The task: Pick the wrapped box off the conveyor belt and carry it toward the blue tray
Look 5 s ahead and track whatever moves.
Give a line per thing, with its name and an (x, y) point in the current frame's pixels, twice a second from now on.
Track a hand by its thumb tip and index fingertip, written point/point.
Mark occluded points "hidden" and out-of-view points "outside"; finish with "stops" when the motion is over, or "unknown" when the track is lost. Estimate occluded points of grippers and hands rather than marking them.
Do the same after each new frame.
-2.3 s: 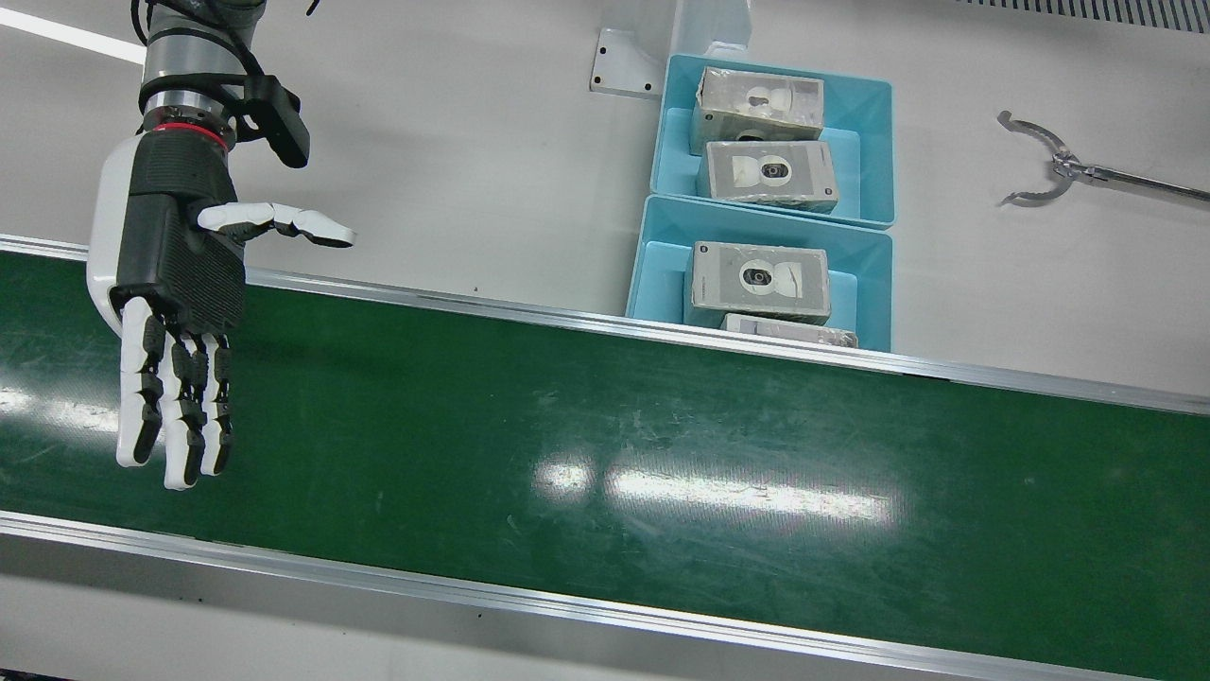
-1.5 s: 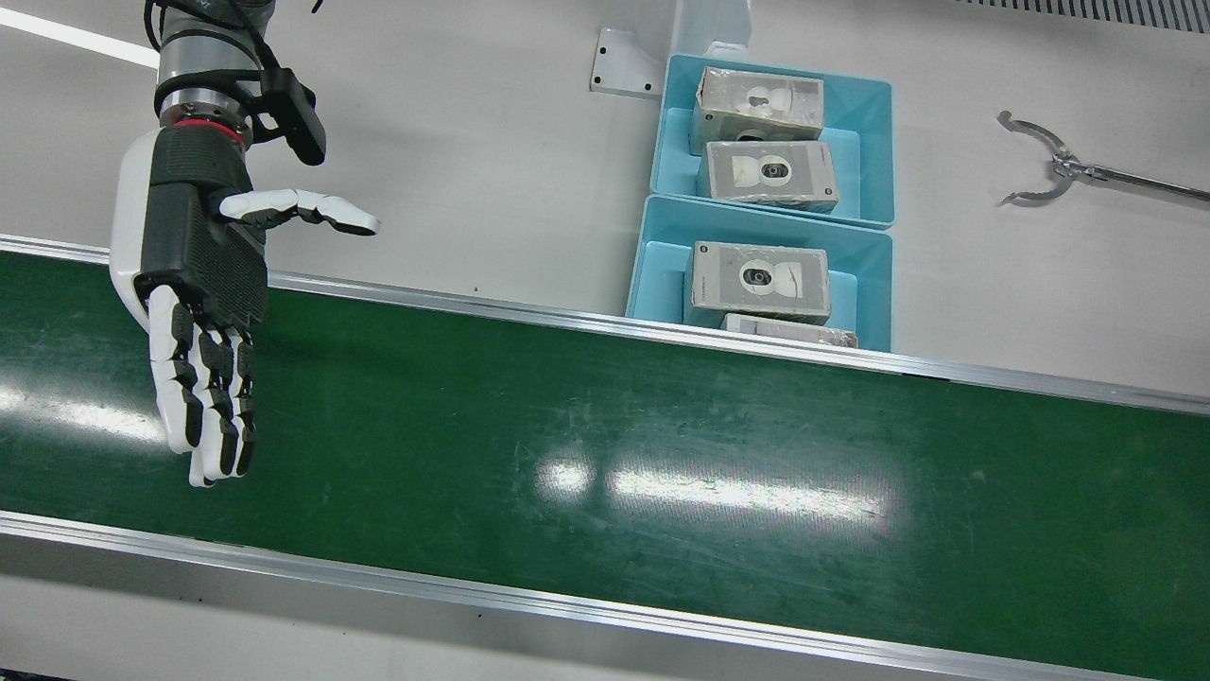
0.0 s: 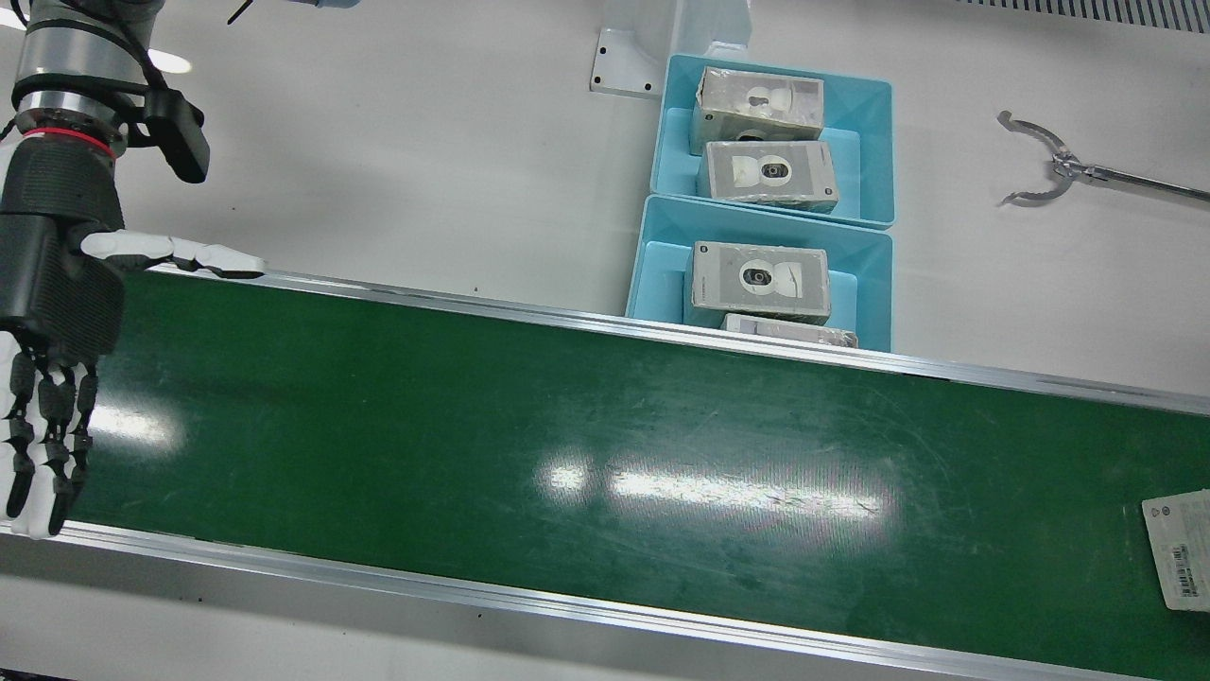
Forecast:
plastic-wrapped white box: (1208, 549) (1201, 543) (1193, 538) (1179, 531) (1141, 522) (1109, 516) (1080, 511) (1052, 506) (1006, 499) (957, 492) (910, 485)
five-fingered robot hand: (263, 269)/(13, 516) (213, 282)/(8, 546) (164, 294)/(4, 575) (174, 295)/(47, 589) (348, 255)/(212, 555) (346, 234)/(202, 541) (351, 230)/(212, 534) (356, 229)/(227, 529) (376, 234)/(263, 522) (398, 240)/(304, 516) (414, 244)/(335, 511)

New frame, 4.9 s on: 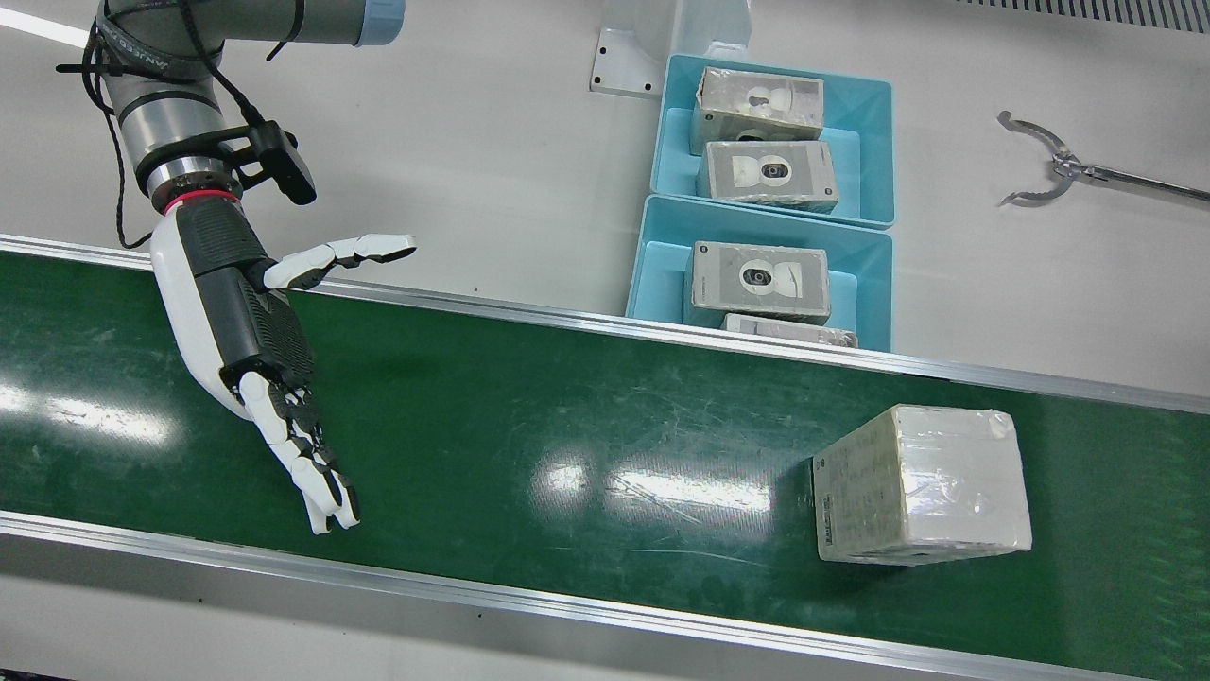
plastic-wrapped white box: (921, 486) (880, 480) (840, 474) (799, 469) (758, 463) (723, 457) (689, 452) (649, 447) (605, 441) (561, 435) (533, 417)
five-fingered robot hand: (414, 244)/(335, 511) (416, 243)/(335, 511) (417, 243)/(335, 512) (418, 243)/(335, 513) (418, 245)/(337, 513) (421, 249)/(342, 515) (428, 255)/(355, 516) (444, 265)/(374, 522) (463, 277)/(397, 532) (483, 289)/(419, 542) (493, 291)/(438, 518)

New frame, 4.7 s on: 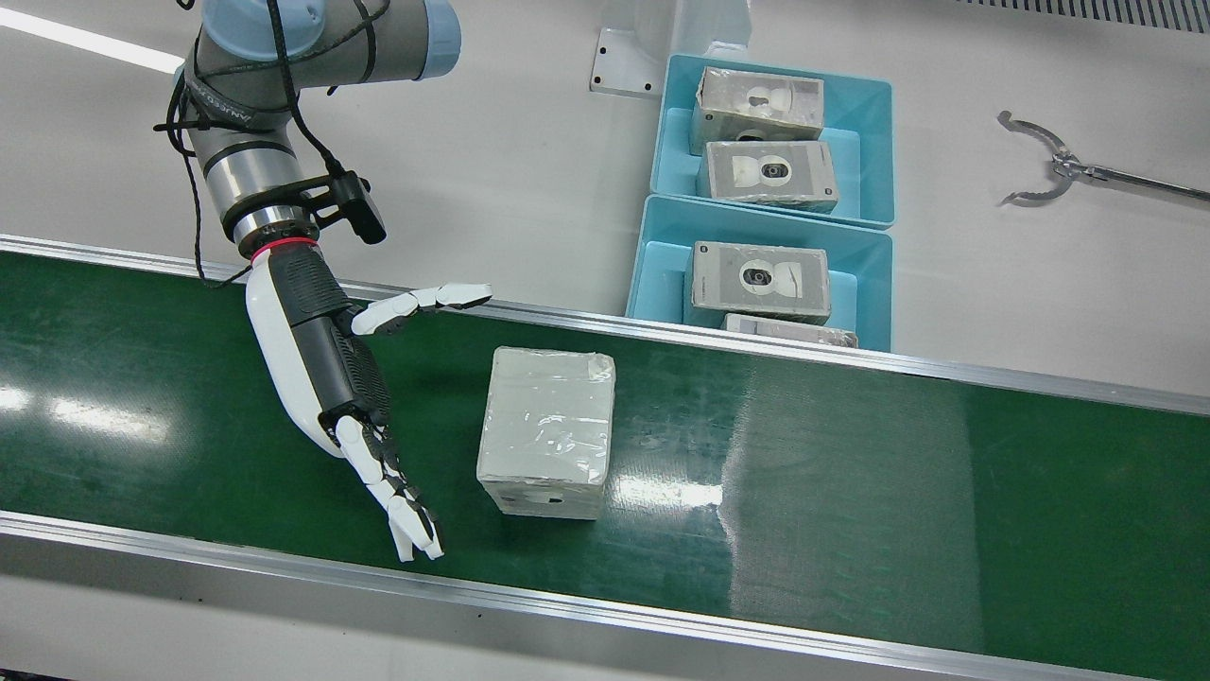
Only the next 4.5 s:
plastic-wrapped white box: (546, 433) (526, 409) (506, 384) (507, 347) (585, 264) (663, 182) (712, 184) (743, 235) (760, 265) (760, 269)
five-fingered robot hand: (490, 293)/(427, 545) (494, 290)/(444, 505) (499, 288)/(460, 465) (518, 267)/(490, 415) (587, 181)/(568, 332) (655, 96)/(646, 248) (712, 61)/(716, 220) (763, 56)/(779, 223) (790, 56)/(816, 219) (788, 61)/(819, 210)

